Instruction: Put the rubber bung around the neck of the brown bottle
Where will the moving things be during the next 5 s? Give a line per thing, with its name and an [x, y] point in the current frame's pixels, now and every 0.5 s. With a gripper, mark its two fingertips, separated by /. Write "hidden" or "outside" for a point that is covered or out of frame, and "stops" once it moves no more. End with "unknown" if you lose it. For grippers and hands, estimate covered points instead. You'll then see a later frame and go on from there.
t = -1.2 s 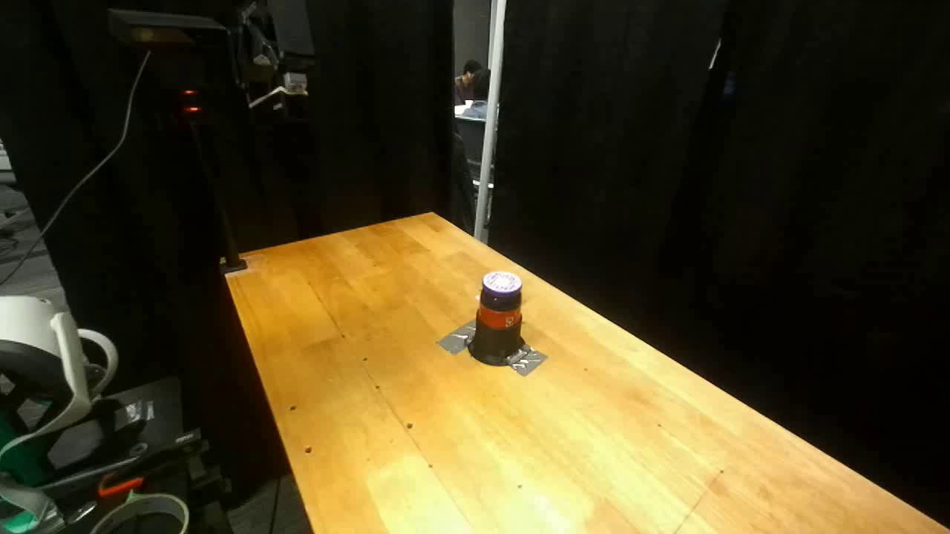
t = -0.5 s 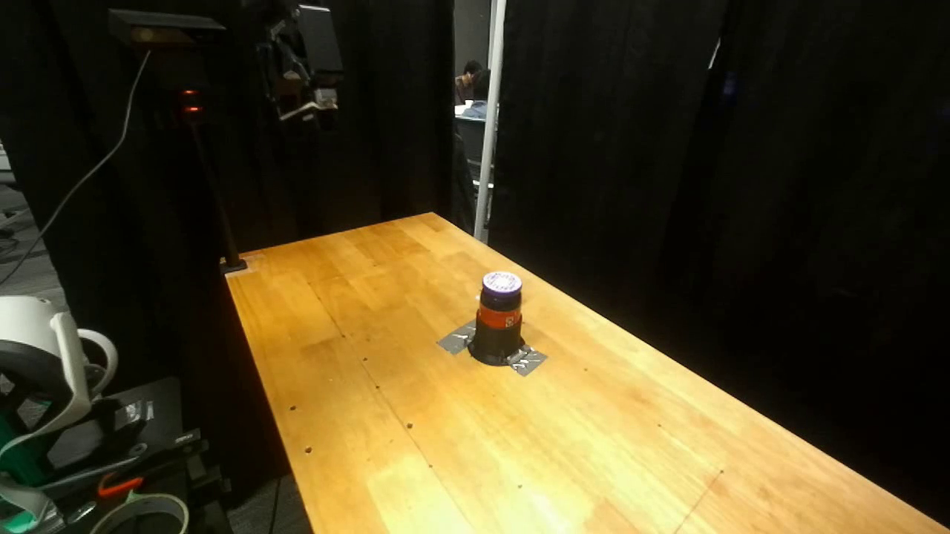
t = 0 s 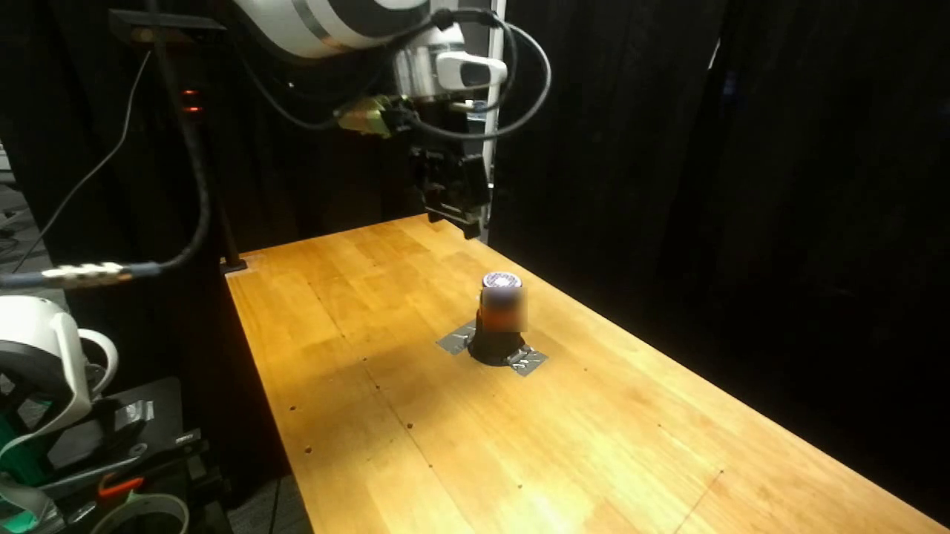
beige rubber band: [451, 220] [510, 257] [512, 261] [512, 272] [514, 279] [512, 287] [496, 292] [477, 293] stops
gripper: [473, 236]/[439, 221] [531, 278]/[499, 255] [528, 278]/[499, 255] [529, 288]/[499, 267] [528, 299]/[496, 278] [531, 310]/[499, 289] [518, 311]/[486, 291] [470, 313]/[441, 293] [460, 314]/[439, 301] [452, 303]/[448, 301] [447, 272]/[441, 271]

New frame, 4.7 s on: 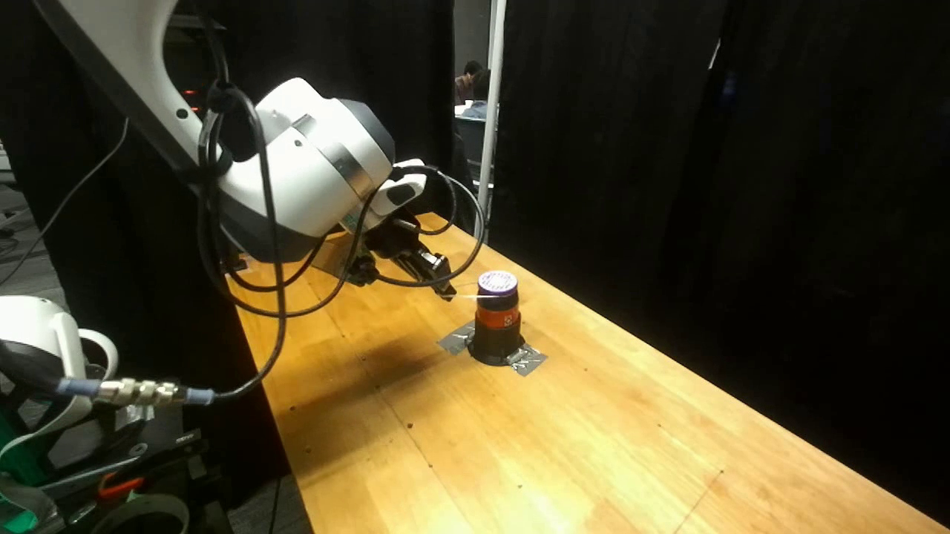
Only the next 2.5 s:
beige rubber band: [478, 294] [477, 294] [475, 295] [496, 293] stops
gripper: [450, 295]/[445, 293] [443, 270]/[438, 269] [432, 300]/[428, 300] [423, 282]/[420, 282] [418, 275]/[411, 276] [446, 255]/[426, 261]

